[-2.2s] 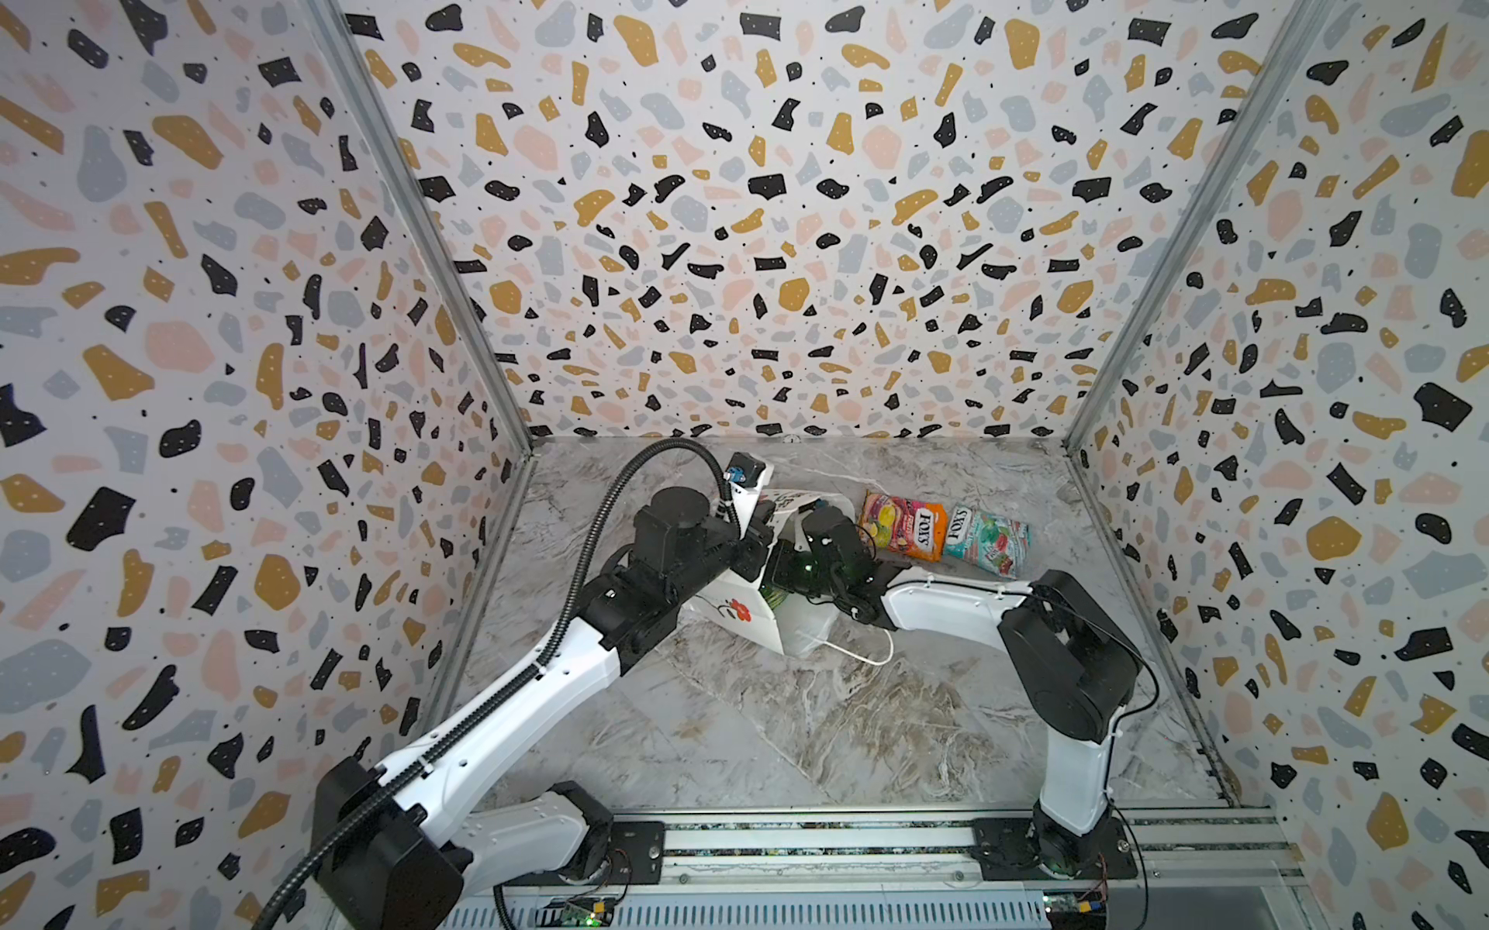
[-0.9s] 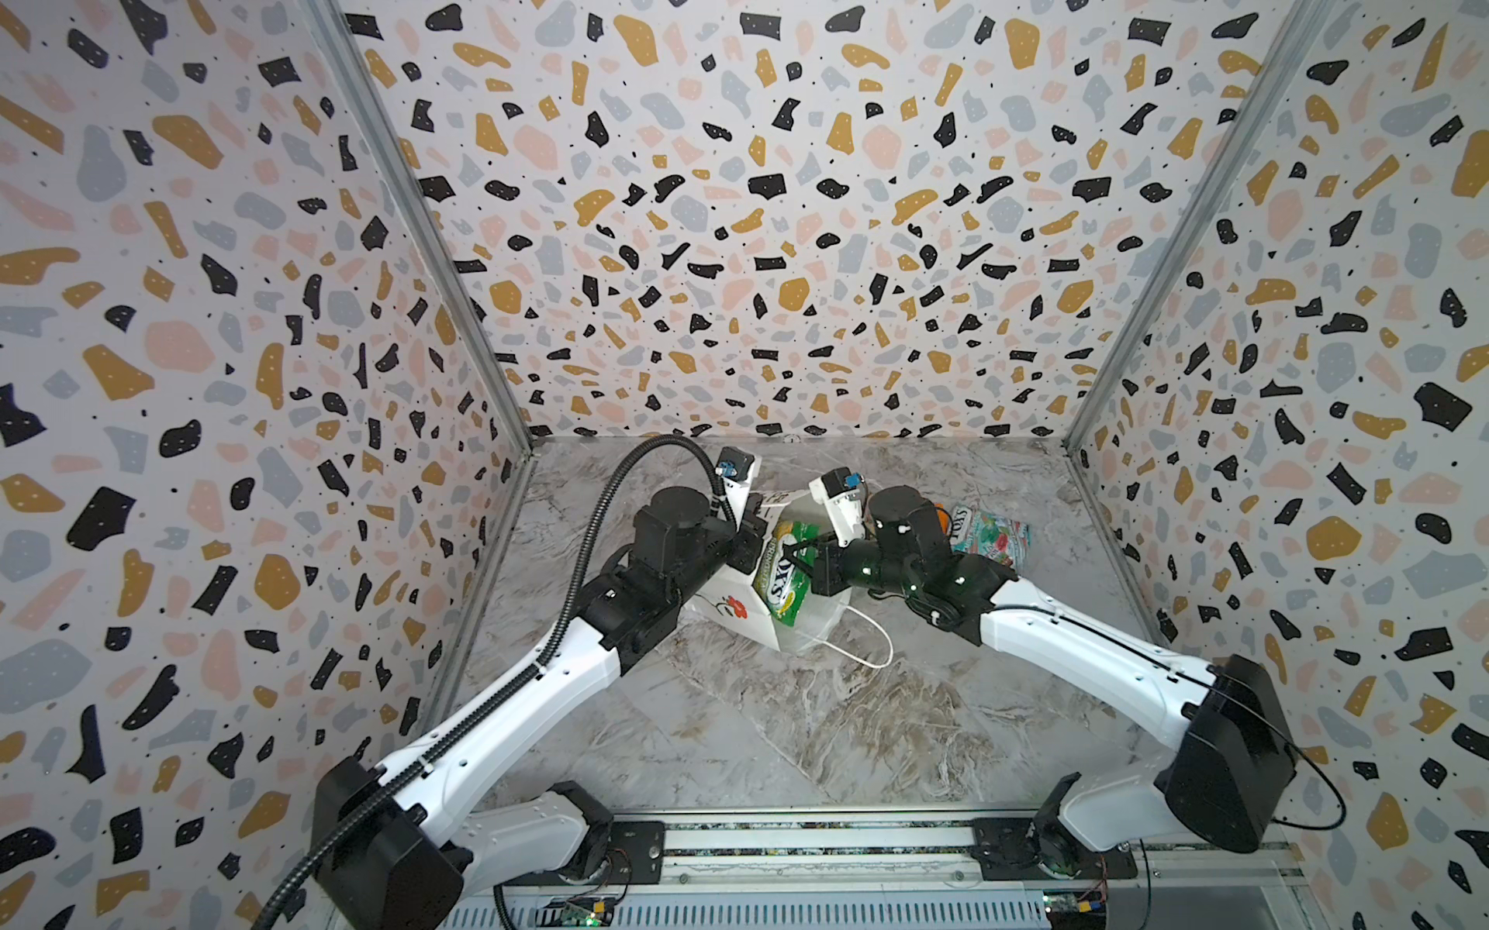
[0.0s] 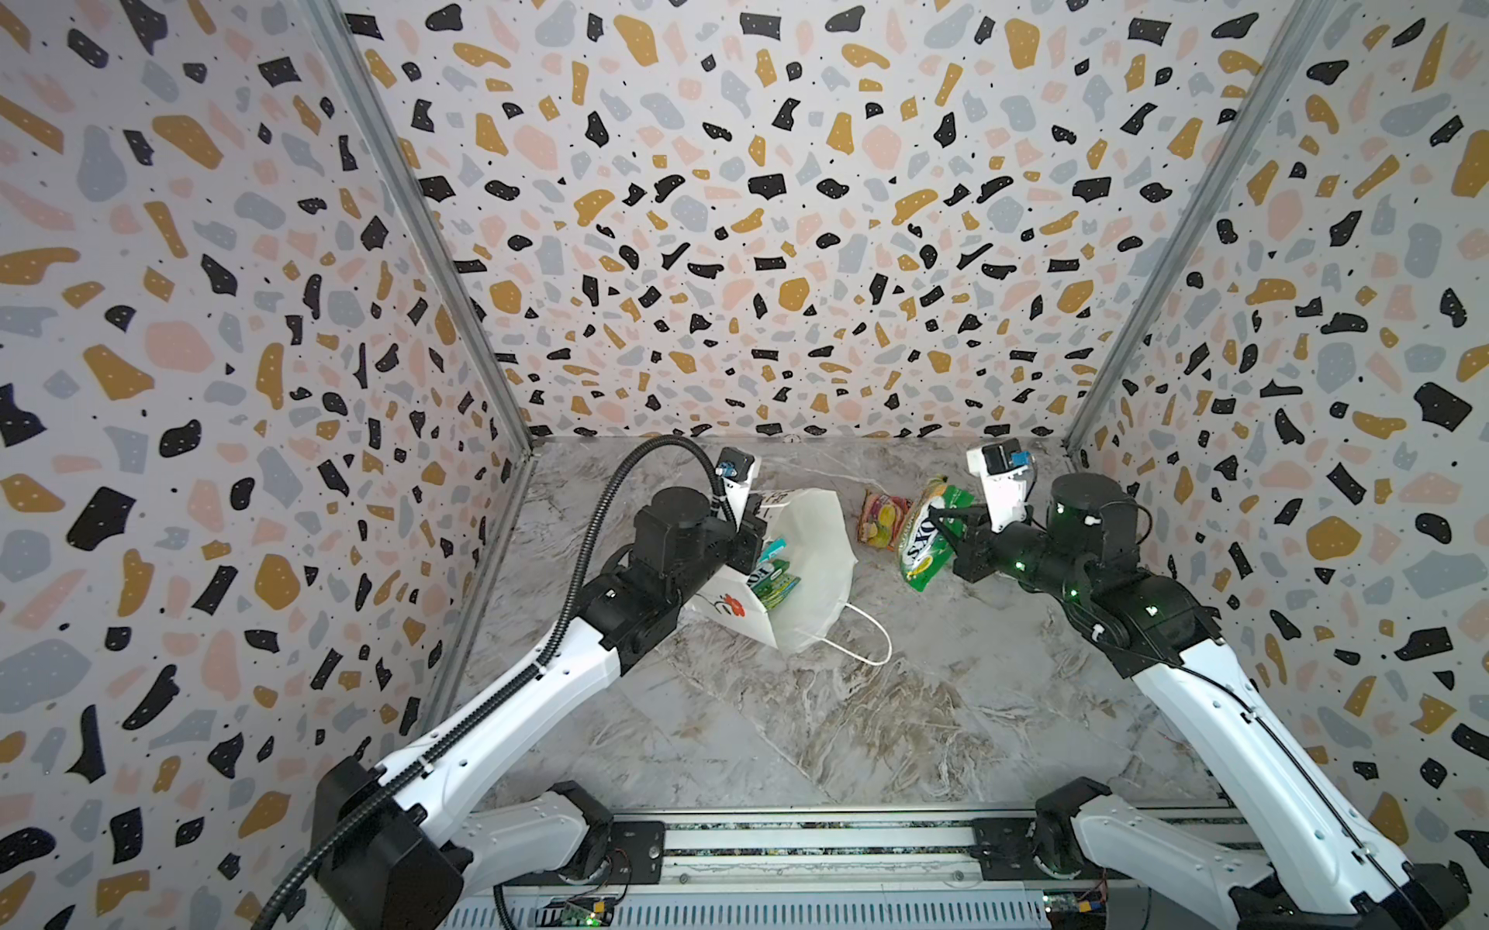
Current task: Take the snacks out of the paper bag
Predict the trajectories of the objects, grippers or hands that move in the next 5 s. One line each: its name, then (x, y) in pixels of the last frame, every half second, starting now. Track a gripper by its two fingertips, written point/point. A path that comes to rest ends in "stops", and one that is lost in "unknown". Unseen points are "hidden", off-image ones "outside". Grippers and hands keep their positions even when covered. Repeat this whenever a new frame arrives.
green and yellow Fox's candy packet: (928, 535) (932, 562) (893, 591) (879, 598) (887, 600) stops
robot's right gripper: (930, 514)/(931, 514) (938, 557)/(939, 557) (881, 571)/(881, 571) (897, 585)/(898, 585) (908, 600)/(909, 600) (910, 595)/(930, 592) (921, 554)/(947, 552) (842, 590)/(860, 577) (788, 620)/(804, 610) (764, 593)/(779, 593) (750, 571)/(765, 578)

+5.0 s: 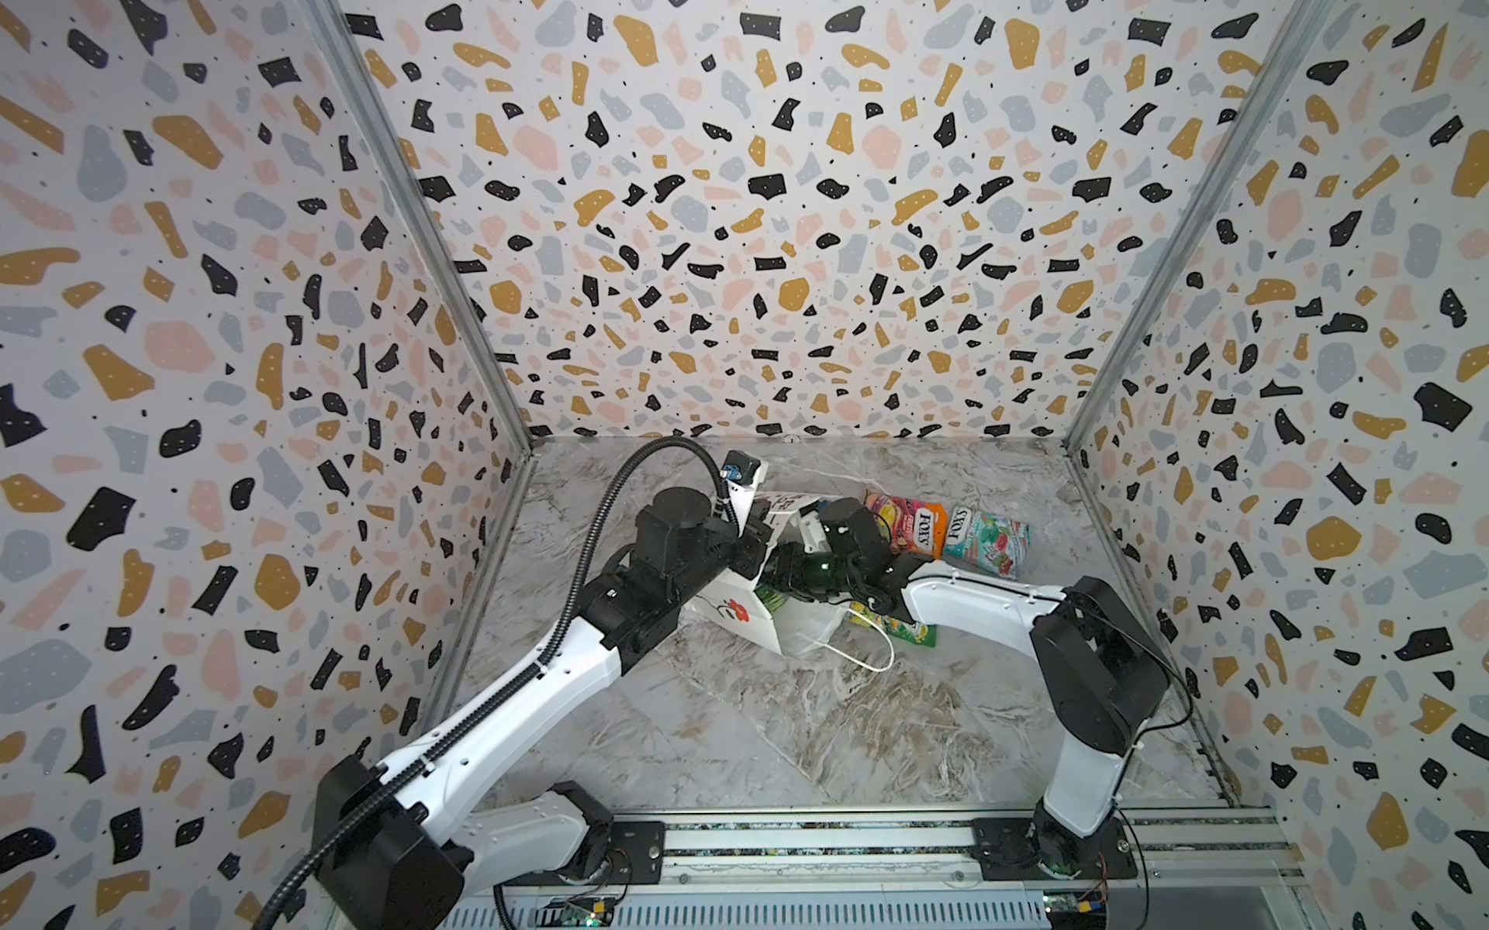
teal Fox's candy packet: hidden hidden hidden hidden (771, 562) (785, 561) (815, 558) (898, 532) (990, 541) (985, 586) (976, 599)
robot's right gripper: (750, 571)/(764, 578) (748, 558)/(764, 567) (745, 550)/(762, 562) (750, 557)/(754, 559) (761, 561)/(762, 561) (780, 563)/(780, 563) (815, 549)/(816, 549) (902, 516)/(902, 516) (996, 526)/(997, 526) (984, 584)/(985, 584) (969, 594)/(970, 594)

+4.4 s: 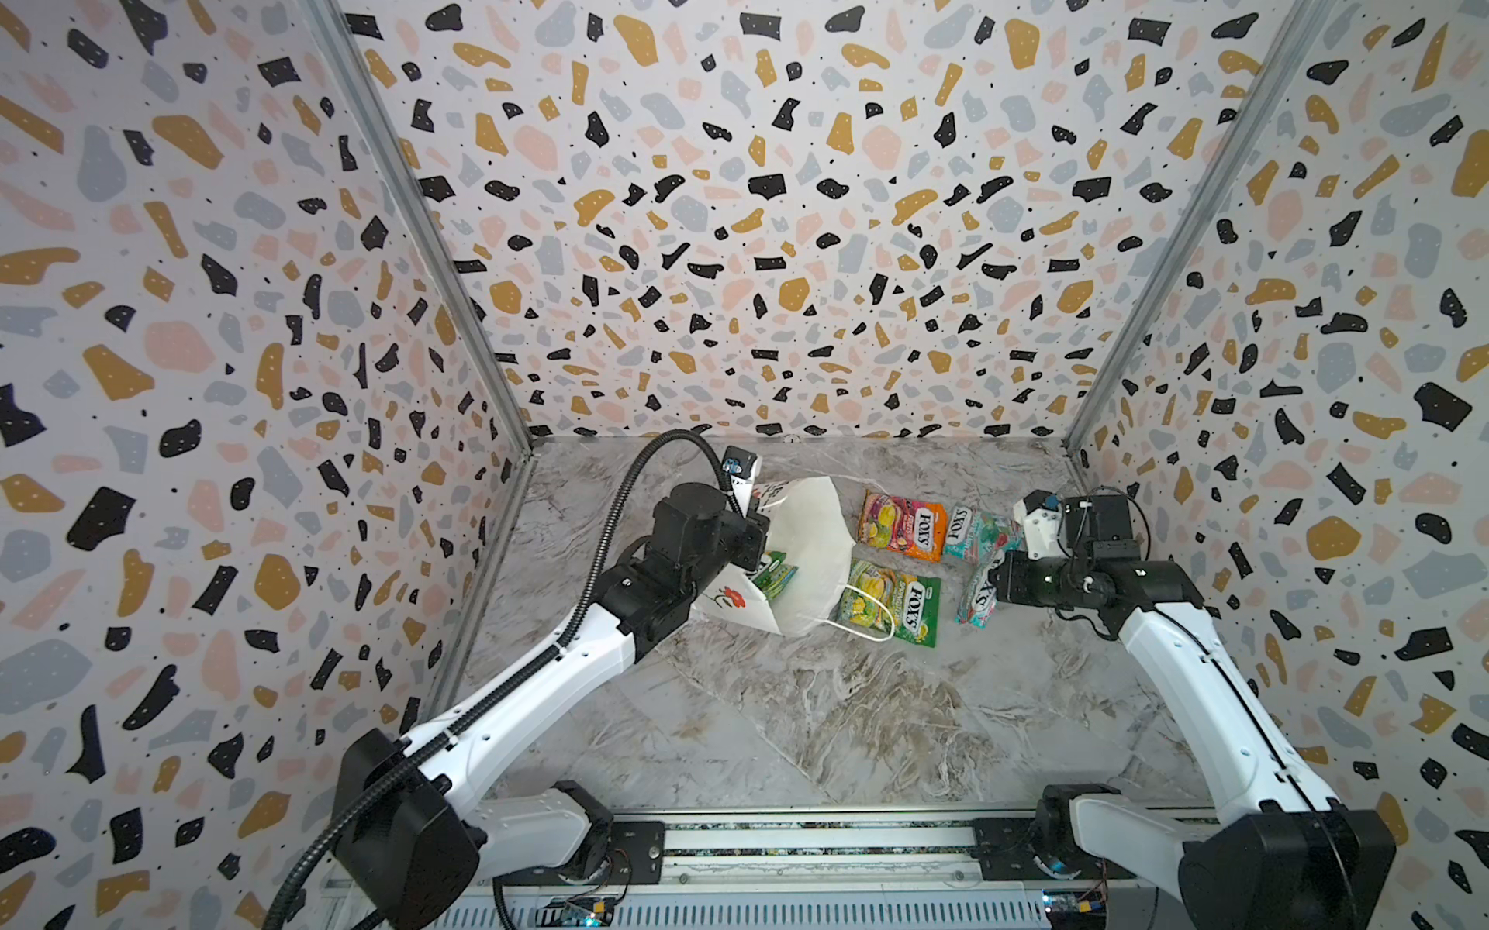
teal Fox's candy packet: (986, 584) (978, 596) (970, 609) (979, 615) (995, 627) stops
robot's right gripper: (989, 577)/(991, 577) (969, 590)/(970, 591) (980, 597)/(984, 597) (994, 596)/(1021, 601) (1017, 591)/(1055, 599) (908, 571)/(933, 571) (799, 597)/(818, 594) (770, 601)/(790, 601) (762, 587)/(780, 592) (764, 570)/(782, 577) (749, 565)/(769, 572)

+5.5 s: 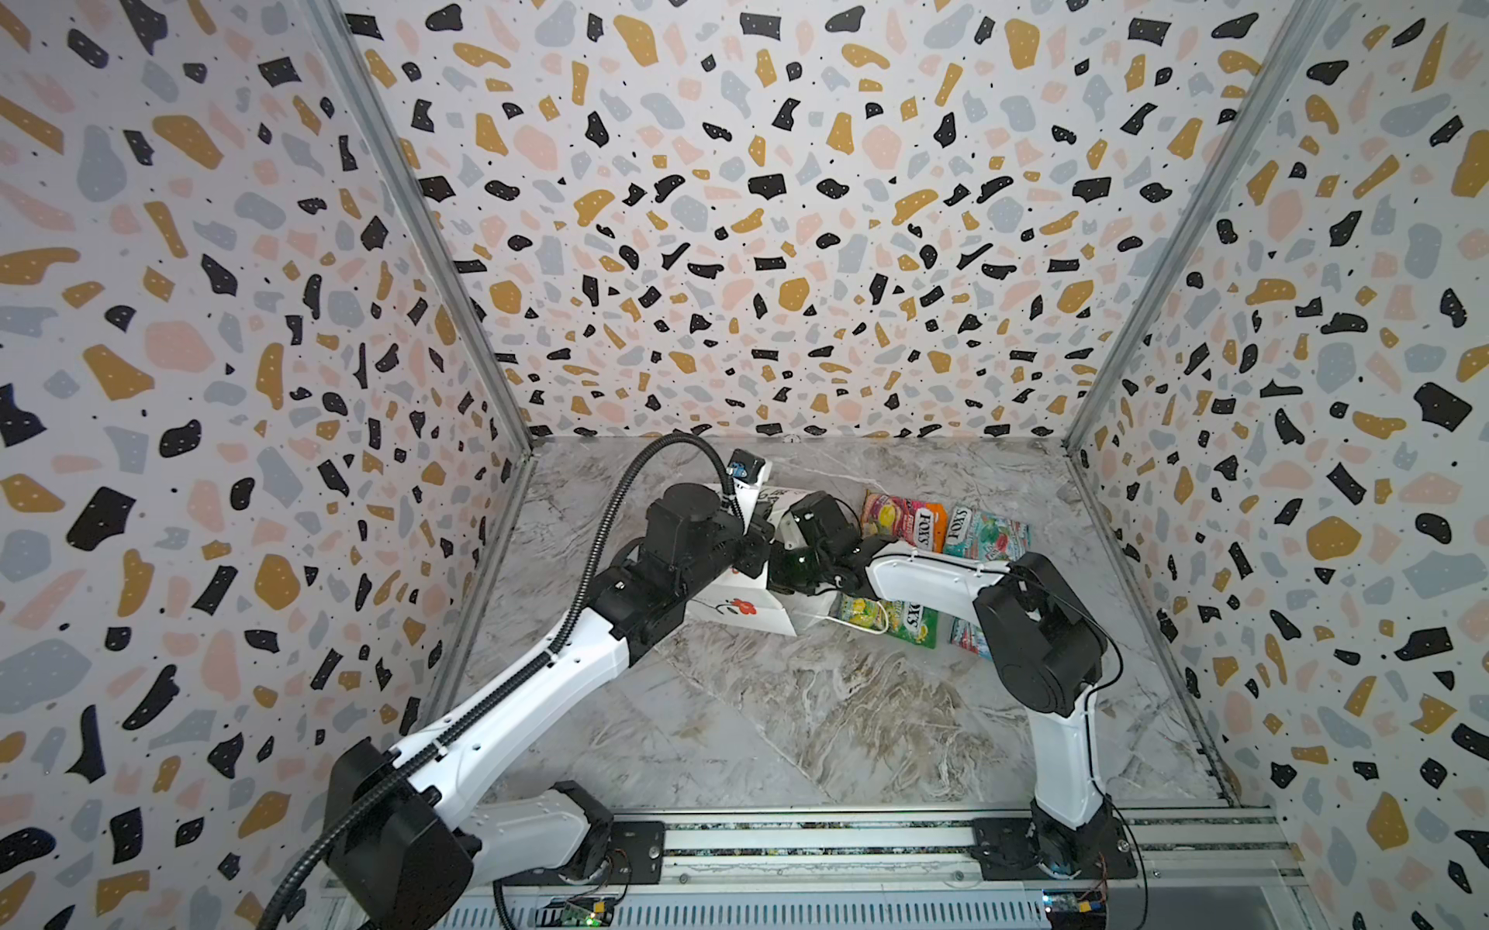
green and yellow Fox's candy packet: hidden (775, 565) (784, 565) (806, 560) (826, 551) (891, 549) (917, 616) (876, 658) (855, 685) (862, 690) (870, 695)
robot's left gripper: (769, 507)/(771, 508) (757, 506)/(758, 507) (753, 503)/(755, 504) (751, 503)/(753, 503) (750, 502)/(751, 503) (742, 499)/(744, 500) stops
robot's right gripper: (748, 576)/(749, 576) (775, 574)/(776, 574) (787, 571)/(788, 571) (816, 544)/(816, 544) (836, 534)/(837, 534) (903, 533)/(904, 533) (929, 606)/(930, 606) (887, 659)/(888, 659) (857, 664)/(857, 664) (892, 685)/(893, 685) (914, 691)/(935, 693)

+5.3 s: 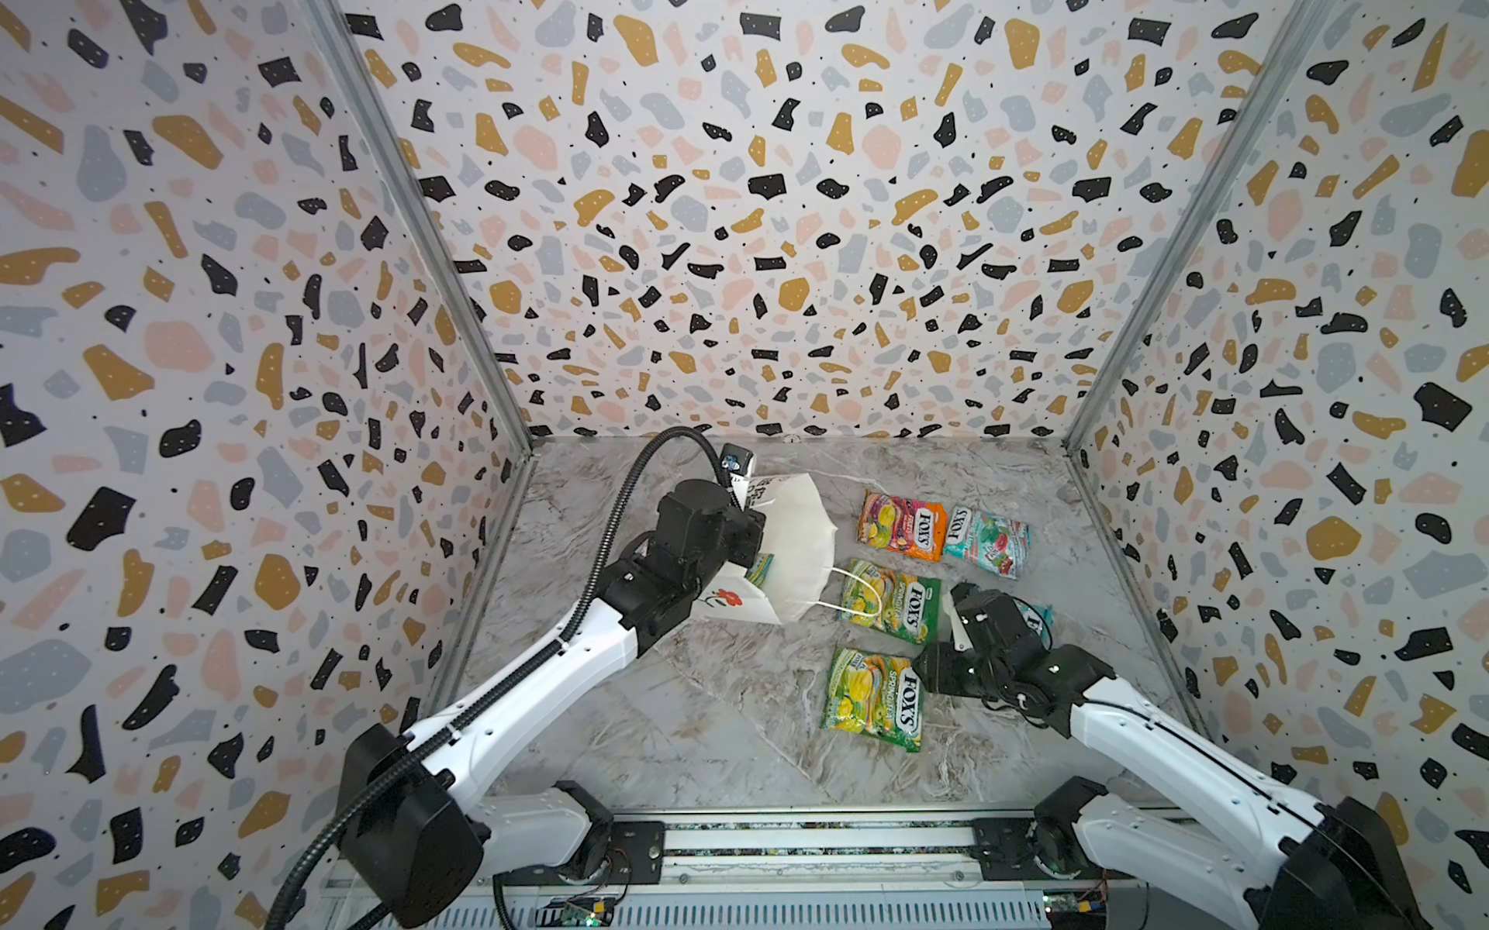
white paper bag: (744, 551) (753, 563) (758, 572) (754, 581) (754, 581) (755, 579) (755, 576) (745, 572) (724, 565) (702, 558) (687, 558)
green and yellow Fox's candy packet: (747, 567) (751, 574) hidden hidden hidden hidden hidden hidden hidden (747, 574) (772, 548)
robot's left gripper: (747, 501)/(749, 501) (773, 509)/(774, 510) (790, 523)/(791, 524) (789, 520)/(790, 521) (790, 520)/(792, 521) (794, 517)/(795, 518) (799, 512)/(800, 513) (767, 506)/(769, 507) (737, 503)/(739, 503) (728, 502)/(729, 503) (719, 499)/(721, 500)
robot's right gripper: (915, 665)/(943, 669) (860, 616)/(878, 617) (795, 608)/(810, 609) (764, 622)/(781, 623) (751, 600)/(772, 605) (746, 596)/(768, 602) (738, 590)/(745, 592) (743, 585)/(743, 585) (747, 579)/(748, 579) (755, 575)/(756, 575) (768, 551)/(768, 551)

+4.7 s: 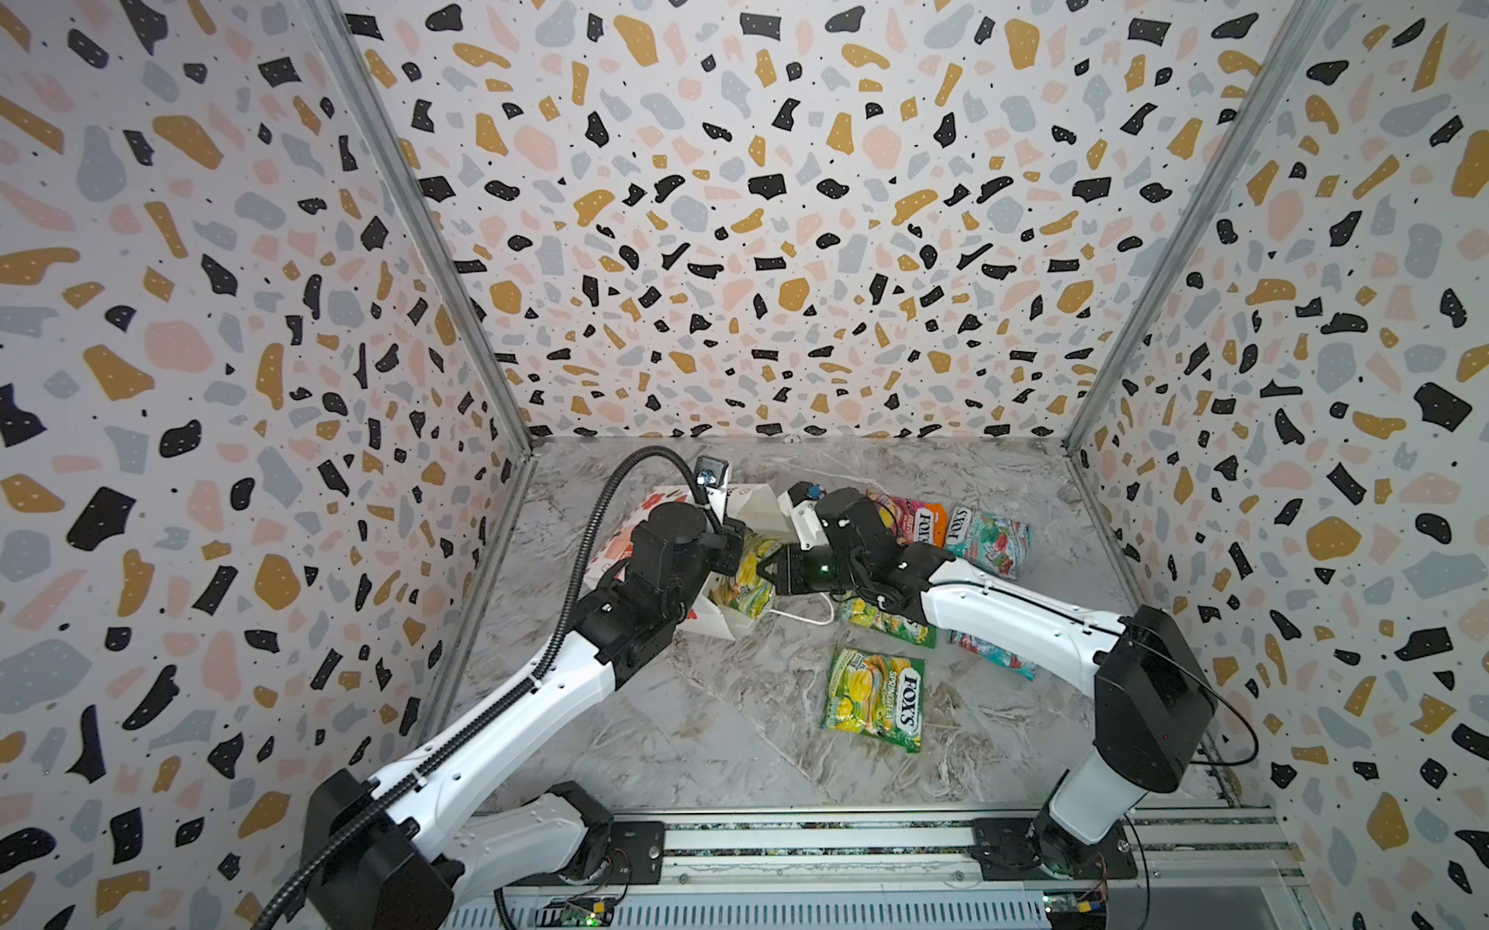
white paper bag: (693, 556) (683, 559) (679, 560) (682, 563) (684, 563) (684, 563) (684, 563) (686, 565) (710, 574) (768, 579) (821, 581)
green and yellow Fox's candy packet: (747, 574) (788, 531) (868, 479) (859, 511) (814, 493) (800, 496) (802, 501) (809, 504) (810, 505) (810, 505) hidden
robot's left gripper: (724, 501)/(726, 502) (715, 498)/(717, 499) (713, 498)/(714, 498) (712, 497)/(714, 497) (715, 497)/(717, 498) (715, 497)/(717, 498) (716, 498)/(718, 498) (719, 498)/(720, 499) (732, 493)/(734, 494) (772, 481)/(774, 482) (788, 477)/(789, 477)
robot's right gripper: (757, 569)/(758, 569) (784, 536)/(785, 536) (880, 481)/(880, 481) (865, 500)/(866, 501) (824, 478)/(824, 479) (814, 491)/(815, 491) (824, 494)/(837, 498) (848, 490)/(869, 492) (892, 510)/(916, 511) (940, 503)/(965, 507) (954, 505)/(980, 510)

